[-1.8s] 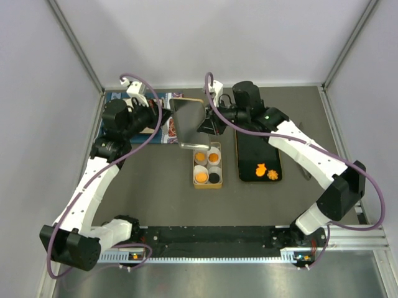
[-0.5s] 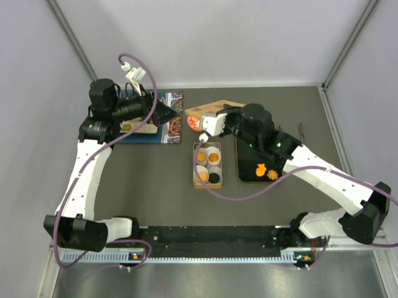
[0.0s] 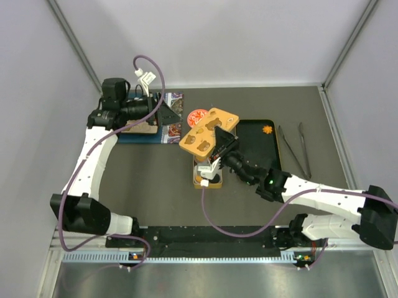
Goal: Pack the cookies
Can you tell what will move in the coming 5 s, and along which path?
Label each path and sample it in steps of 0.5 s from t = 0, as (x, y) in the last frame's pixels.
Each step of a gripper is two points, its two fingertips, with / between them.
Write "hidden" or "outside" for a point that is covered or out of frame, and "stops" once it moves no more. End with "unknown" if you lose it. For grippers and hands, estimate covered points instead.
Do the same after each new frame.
yellow tin lid with bear pictures: (209, 132) (205, 133) (202, 137) (199, 138) (190, 129) (197, 135) (201, 146) (204, 151) (207, 154) (209, 157) (209, 159)
robot's left gripper: (175, 118)/(183, 119) (185, 126)/(191, 126) (193, 130)/(194, 130) (192, 132)/(192, 132) (179, 120)/(180, 119) (187, 131)/(188, 130) (194, 139)/(195, 138) (197, 146)/(198, 145) (198, 149)/(199, 149) (202, 153)/(203, 152) (200, 155)/(201, 154)
robot's right gripper: (215, 128)/(215, 127) (212, 130)/(212, 130) (207, 133)/(207, 132) (210, 137)/(208, 130) (222, 124)/(224, 106) (242, 115)/(257, 101) (228, 145)/(239, 137) (222, 155)/(233, 148) (218, 159)/(228, 152) (218, 159)/(229, 152) (218, 163)/(229, 156)

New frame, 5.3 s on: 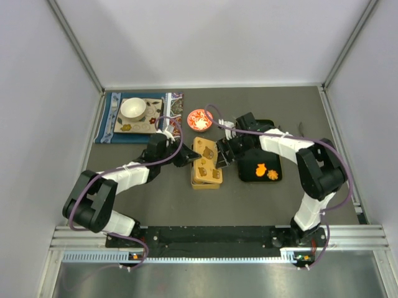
yellow tin lid with bear pictures: (208, 160) (206, 161) (204, 161) (202, 162) (201, 162) stops
robot's left gripper: (199, 156)/(200, 155) (198, 157)/(199, 156) (191, 162)/(197, 157) (188, 162)/(197, 156) (186, 162)/(196, 156) (184, 161)/(195, 155) (181, 161)/(193, 155) (180, 162)/(192, 157) (180, 165)/(192, 159) (182, 167)/(192, 163) (186, 166)/(192, 164)
robot's right gripper: (216, 168)/(226, 162) (211, 169)/(220, 164) (209, 167)/(217, 162) (208, 167)/(216, 162) (207, 166)/(215, 160) (205, 167)/(213, 161) (204, 166)/(212, 160) (204, 167)/(213, 160) (207, 171)/(215, 164) (207, 172)/(216, 165) (208, 174)/(215, 167)

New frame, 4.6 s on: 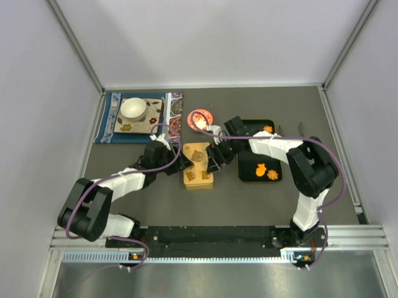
robot's right gripper: (208, 173)/(216, 165) (208, 175)/(214, 168) (209, 177)/(216, 169) (213, 180)/(221, 169) (214, 185)/(219, 166) (209, 192)/(210, 171) (208, 192)/(209, 173) (209, 191)/(209, 175) (209, 190)/(209, 177) stops

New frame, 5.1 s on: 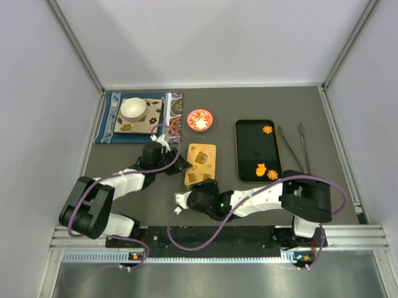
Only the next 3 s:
robot's left gripper: (187, 167)/(191, 165) (184, 168)/(191, 165) (175, 159)/(187, 154) (163, 130)/(180, 128) (146, 122)/(165, 121) (137, 113)/(158, 115) (135, 110)/(157, 112)
robot's right gripper: (209, 188)/(208, 179) (211, 194)/(210, 177) (217, 184)/(220, 165) (235, 141)/(252, 126) (275, 121)/(298, 118) (286, 111)/(311, 110) (290, 105)/(317, 104)

